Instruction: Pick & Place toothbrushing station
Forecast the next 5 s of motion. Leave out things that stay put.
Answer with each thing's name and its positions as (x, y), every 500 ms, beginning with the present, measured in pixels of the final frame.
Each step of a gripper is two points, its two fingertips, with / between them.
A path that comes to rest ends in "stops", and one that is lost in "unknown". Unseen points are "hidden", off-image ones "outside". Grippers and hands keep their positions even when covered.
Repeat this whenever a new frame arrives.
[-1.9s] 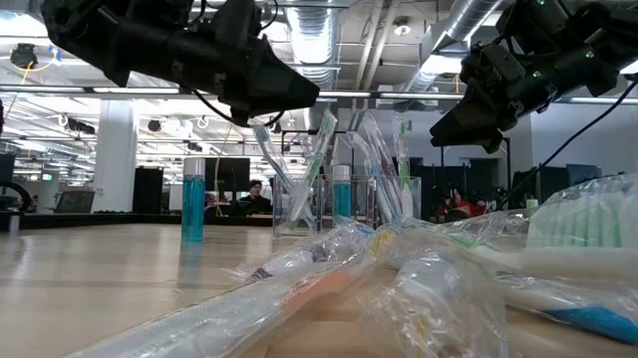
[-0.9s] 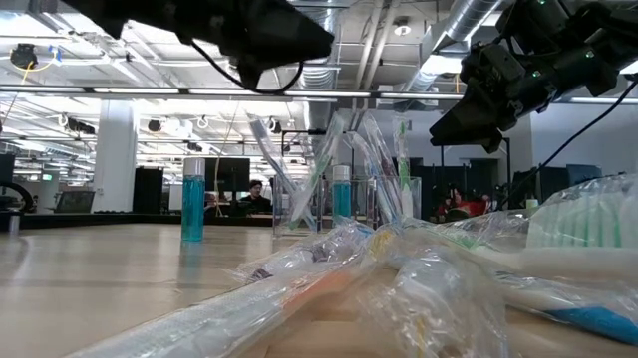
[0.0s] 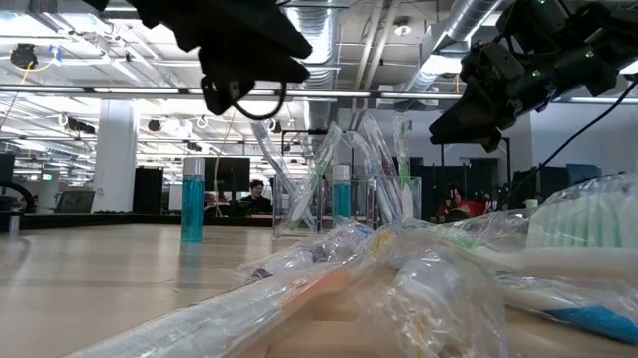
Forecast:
wrapped purple toothbrush: (309, 253) (309, 253) (309, 253) (310, 254) (312, 243) (316, 213) (321, 183) (309, 146) (287, 103) (289, 98) (291, 106)
robot's left gripper: (306, 76)/(308, 57) (312, 178)/(320, 166) (304, 233)/(313, 225) (314, 243)/(324, 234) (323, 254)/(329, 248) (329, 237)/(329, 237) (334, 165)/(334, 165) (314, 115)/(314, 115) (281, 75)/(281, 75) (289, 80)/(289, 80) (289, 90)/(289, 90)

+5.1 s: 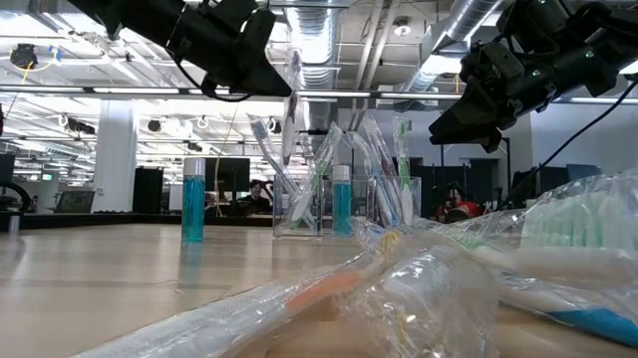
wrapped purple toothbrush: (291, 107) (286, 115) (282, 120) (280, 128) (285, 112) (287, 127) (287, 143) (287, 154) (288, 158) (290, 162) (291, 165)
robot's left gripper: (289, 91)/(289, 91) (282, 101)/(282, 101) (276, 106)/(276, 106) (277, 111)/(277, 111) (285, 102)/(285, 102) (285, 106)/(285, 106) (287, 115)/(287, 115) (286, 143)/(286, 143) (286, 143)/(287, 143) (284, 117)/(290, 114) (287, 89)/(290, 82)

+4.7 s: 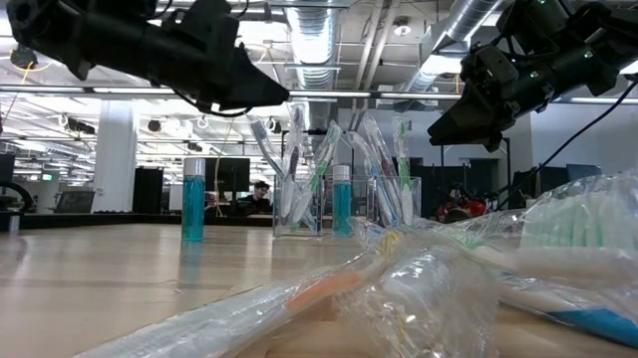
wrapped blue toothbrush: (528, 292) (528, 292) (528, 292) (528, 292) (528, 292) (528, 292) (528, 292) (524, 292) (515, 291) (474, 279) (445, 249)
wrapped orange toothbrush with yellow bristles: (419, 284) (419, 284) (419, 284) (419, 284) (419, 284) (419, 284) (419, 284) (412, 284) (399, 283) (374, 274) (362, 253)
wrapped orange and white toothbrush: (251, 311) (251, 311) (251, 311) (251, 311) (251, 311) (251, 311) (251, 311) (249, 311) (245, 311) (231, 310) (195, 307)
wrapped toothbrush with mint bristles: (548, 239) (548, 239) (548, 239) (548, 239) (548, 239) (548, 239) (548, 239) (542, 238) (530, 237) (478, 230) (450, 227)
robot's left gripper: (283, 98)/(288, 95) (289, 79)/(288, 69) (291, 105)/(287, 96) (334, 132)/(331, 129) (352, 193)/(350, 201) (351, 202)/(349, 209) (351, 202)/(349, 210) (352, 201)/(350, 209) (359, 229)/(357, 240) (356, 230)/(356, 230) (356, 190)/(356, 190)

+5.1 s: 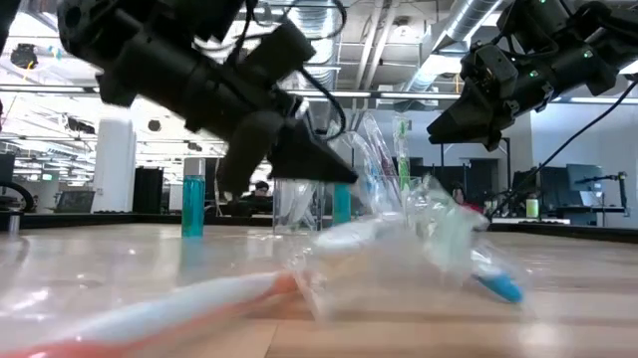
wrapped blue toothbrush: (442, 245) (384, 183) (348, 136) (321, 117) (312, 120) (310, 123) (308, 125) (308, 131) (309, 137) (307, 152) (304, 167)
wrapped orange toothbrush with yellow bristles: (361, 251) (429, 265) (436, 267) stops
wrapped orange and white toothbrush: (189, 306) (244, 310) stops
wrapped toothbrush with mint bristles: (447, 227) (504, 280) stops
robot's left gripper: (355, 179)/(355, 179) (348, 110)/(348, 110) (328, 53)/(328, 53) (306, 37)/(306, 37) (301, 58)/(301, 58) (297, 41)/(297, 41) (297, 56)/(297, 56) (297, 67)/(297, 67) (296, 75)/(296, 75) (287, 108)/(287, 108) (290, 107)/(291, 107)

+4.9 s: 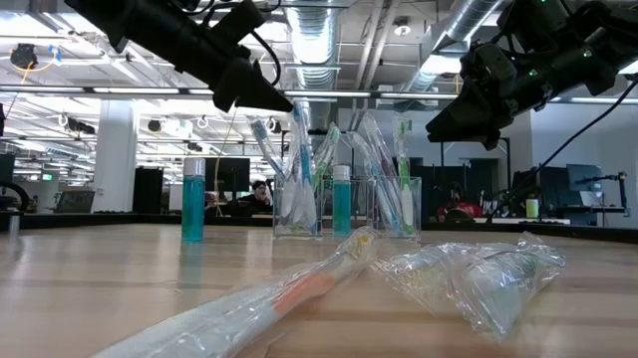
wrapped orange toothbrush with yellow bristles: (439, 268) (439, 268) (439, 268) (439, 268) (439, 268) (439, 268) (439, 268) (439, 268) (440, 268) (442, 257) (446, 229)
wrapped orange and white toothbrush: (247, 312) (247, 312) (247, 312) (247, 312) (247, 312) (247, 312) (247, 312) (247, 312) (247, 312) (239, 310) (218, 305)
wrapped toothbrush with mint bristles: (504, 280) (504, 280) (504, 280) (504, 280) (504, 280) (504, 280) (504, 280) (504, 281) (503, 282) (507, 283) (518, 284)
robot's left gripper: (291, 107)/(291, 107) (284, 105)/(287, 110) (280, 88)/(285, 93) (270, 39)/(276, 33) (268, 28)/(274, 19) outside (288, 10)/outside (287, 4)/outside stops
robot's right gripper: (425, 130)/(427, 138) (425, 130)/(427, 138) (426, 130)/(427, 138) (425, 130)/(427, 138) (425, 130)/(427, 138) (427, 113)/(425, 123) (465, 110)/(453, 122) (470, 175)/(452, 183) (471, 220)/(443, 222) (473, 271)/(443, 266) (463, 271)/(460, 270)

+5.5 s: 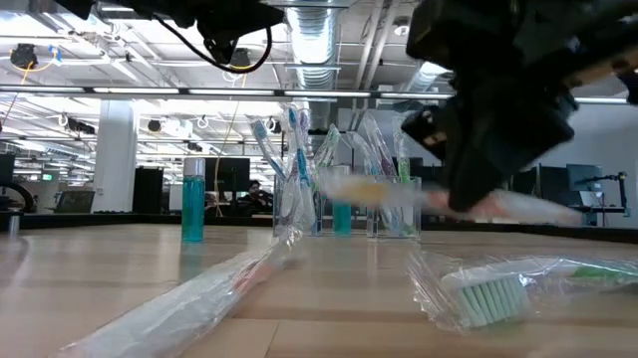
wrapped orange toothbrush with yellow bristles: (451, 201) (426, 103) (401, 74) (399, 65) (387, 99) (381, 120) (379, 131) (378, 147) (378, 156) stops
robot's right gripper: (454, 214)/(453, 214) (413, 106)/(413, 106) (391, 74)/(391, 74) (393, 58)/(393, 58) (378, 90)/(378, 90) (373, 103)/(373, 103) (371, 119)/(371, 119) (369, 140)/(370, 140) (370, 148)/(370, 148) stops

